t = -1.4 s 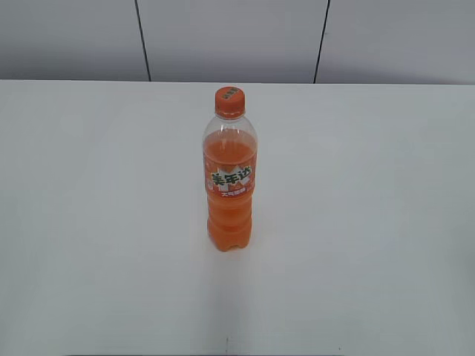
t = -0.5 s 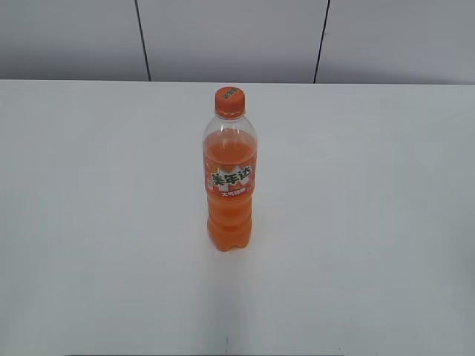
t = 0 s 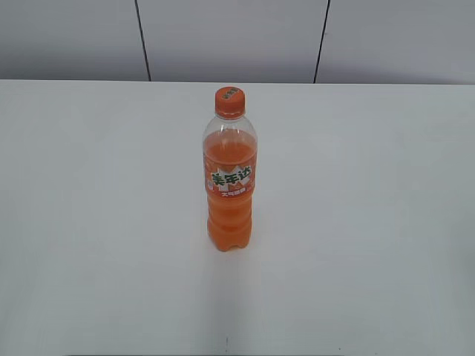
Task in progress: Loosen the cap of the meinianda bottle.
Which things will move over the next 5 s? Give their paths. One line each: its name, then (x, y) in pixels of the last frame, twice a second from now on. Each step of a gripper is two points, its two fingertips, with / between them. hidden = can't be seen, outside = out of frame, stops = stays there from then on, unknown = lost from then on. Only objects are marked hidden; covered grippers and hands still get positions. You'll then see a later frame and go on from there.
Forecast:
robot's left gripper: outside outside outside outside outside outside outside outside outside (48, 148)/(69, 160) (117, 173)/(128, 193)

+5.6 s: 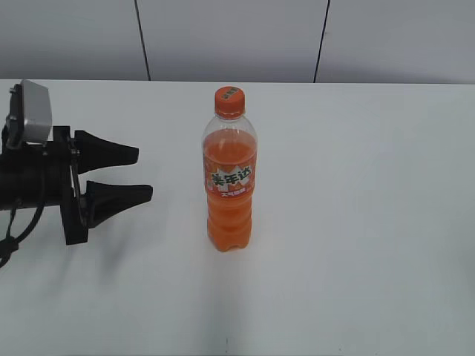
robot's left gripper: (138, 161)/(146, 189) (190, 180)/(194, 209) (217, 180)/(220, 213) (229, 187)/(234, 220) (237, 178)/(245, 209) (239, 190)/(245, 218) (239, 193)/(244, 217) (242, 201)/(245, 226) stops

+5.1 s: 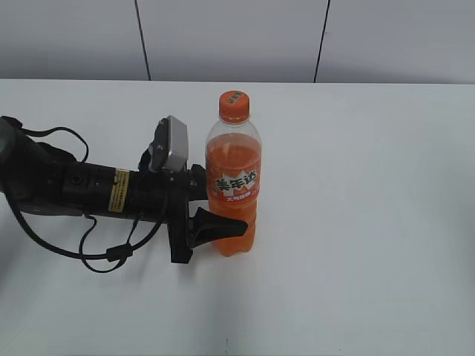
robot's right gripper: outside outside outside (387, 22)/(417, 18) (247, 40)/(277, 32) (217, 83)/(246, 71) (224, 87)/(251, 74) (219, 98)/(246, 86) (226, 109)/(246, 99) (229, 111)/(244, 97) (238, 109)/(236, 93)

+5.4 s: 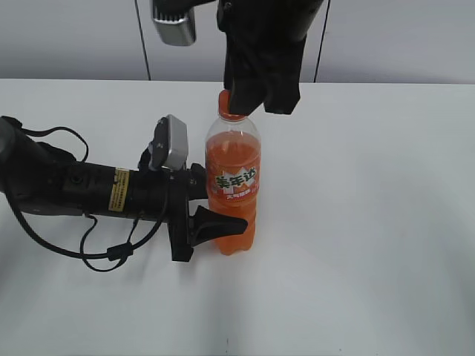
robot's right gripper: (239, 111)/(235, 92) (227, 110)/(245, 82) (218, 106)/(252, 93) (226, 107)/(246, 99) (229, 109)/(243, 96) (240, 108)/(234, 91) (241, 109)/(234, 90) (224, 85)/(238, 62) (217, 80)/(258, 66) (220, 101)/(258, 86) (221, 117)/(258, 103)

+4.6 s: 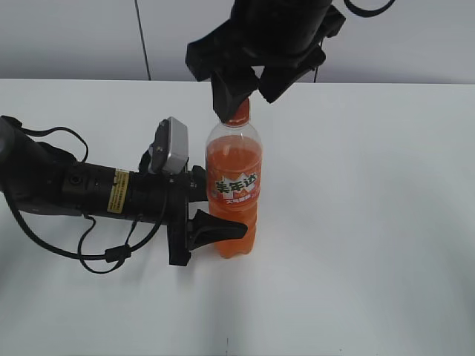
robot's right gripper: (224, 113)/(262, 97) (225, 116)/(252, 105) (233, 119)/(244, 102) (246, 115)/(237, 95) (246, 119)/(234, 91) (233, 99)/(242, 69) (229, 87)/(263, 76) (220, 105)/(253, 94) (225, 112)/(249, 103) (231, 118)/(239, 100) (234, 122)/(227, 101)

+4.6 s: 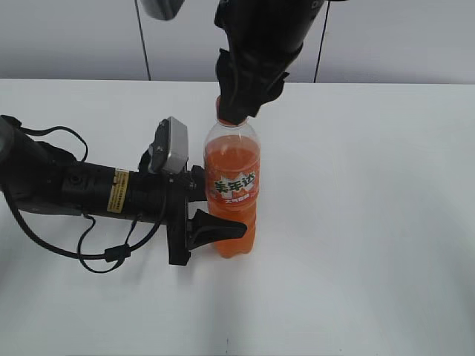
robot's right gripper: (232, 120)/(236, 101) (235, 122)/(226, 101) (236, 119)/(224, 99) (237, 122)/(225, 99) (239, 130)/(221, 96) (220, 99)/(236, 68) (217, 88)/(253, 74) (216, 86)/(257, 78) (212, 98)/(251, 89) (220, 106)/(256, 95) (218, 113)/(253, 100)

